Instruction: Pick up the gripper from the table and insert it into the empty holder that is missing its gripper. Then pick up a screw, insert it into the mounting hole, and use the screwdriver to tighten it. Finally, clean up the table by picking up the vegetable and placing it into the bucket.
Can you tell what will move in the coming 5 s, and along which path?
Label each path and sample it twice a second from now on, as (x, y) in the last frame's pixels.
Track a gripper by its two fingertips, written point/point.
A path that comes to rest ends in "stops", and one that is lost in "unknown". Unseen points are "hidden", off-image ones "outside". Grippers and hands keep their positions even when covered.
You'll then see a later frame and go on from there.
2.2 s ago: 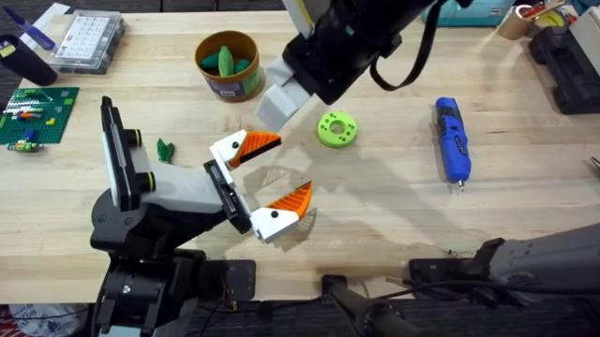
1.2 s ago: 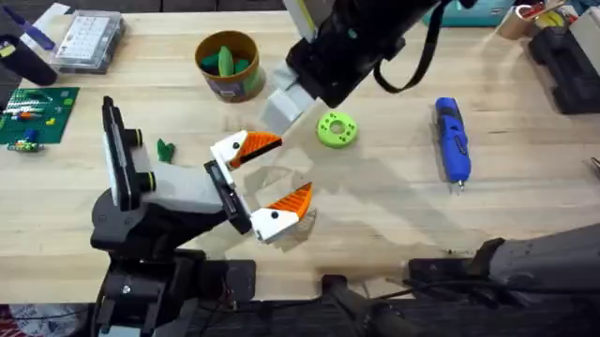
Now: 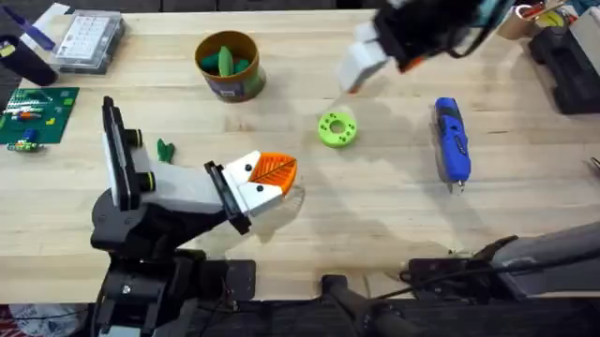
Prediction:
blue electric screwdriver: (453, 142) (453, 142) (453, 142) (453, 142) (453, 142) (454, 142) (460, 137) (494, 104) (549, 34) (497, 4) (402, 6)
right gripper: (352, 92)/(403, 71) (413, 111)/(463, 106) (437, 125)/(487, 127) (433, 122)/(474, 125) (427, 130)/(468, 130) (436, 130)/(467, 130) (446, 122)/(472, 124) (478, 82)/(505, 86) (517, 37)/(544, 41) outside outside

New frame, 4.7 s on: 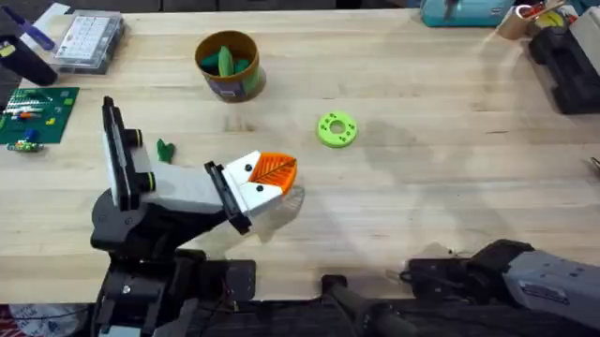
blue electric screwdriver: (452, 3) (369, 7) (252, 22) (215, 57) (212, 66) (206, 67) (208, 75) (208, 76) (205, 78) (207, 81) (209, 84)
right gripper: outside outside outside (145, 6)/(168, 0) (157, 31)/(184, 0) (160, 47)/(191, 1) (179, 69)/(206, 21) (180, 71)/(208, 23) (179, 75)/(206, 28) (181, 77)/(208, 31) (182, 80)/(210, 34)

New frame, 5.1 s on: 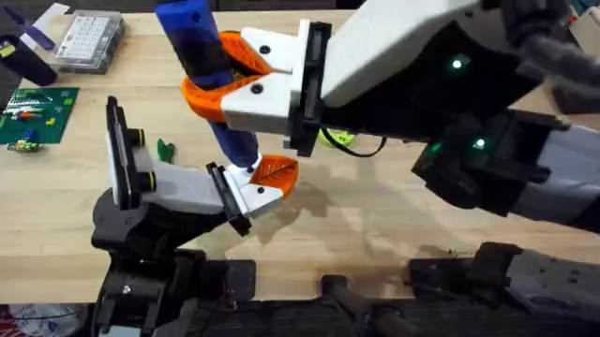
blue electric screwdriver: (209, 84) (210, 85) (215, 84) (217, 84) (218, 82) (215, 76) (213, 71) (211, 35) (244, 18) (331, 27) (356, 58)
right gripper: (183, 81)/(210, 35) (184, 81)/(212, 35) (189, 79)/(216, 35) (191, 78)/(218, 35) (191, 75)/(217, 34) (187, 69)/(214, 30) (183, 63)/(210, 26) (159, 0)/(186, 0) outside (300, 12)/(312, 7) (337, 63)/(341, 43)

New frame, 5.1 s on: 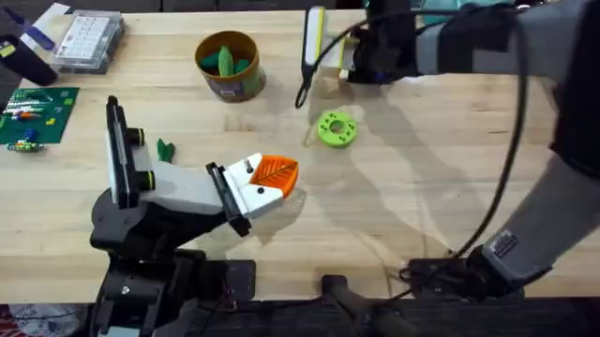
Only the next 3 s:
left gripper: (297, 161)/(299, 164) (297, 161)/(299, 164) (297, 161)/(299, 164) (297, 161)/(299, 164) (289, 151)/(294, 156) (270, 133)/(281, 141) (244, 118)/(266, 126)
right gripper: (345, 73)/(347, 51) (340, 75)/(344, 30) (340, 74)/(344, 25) (340, 74)/(344, 24) (353, 69)/(365, 15) (378, 64)/(406, 16) (401, 81)/(443, 37)

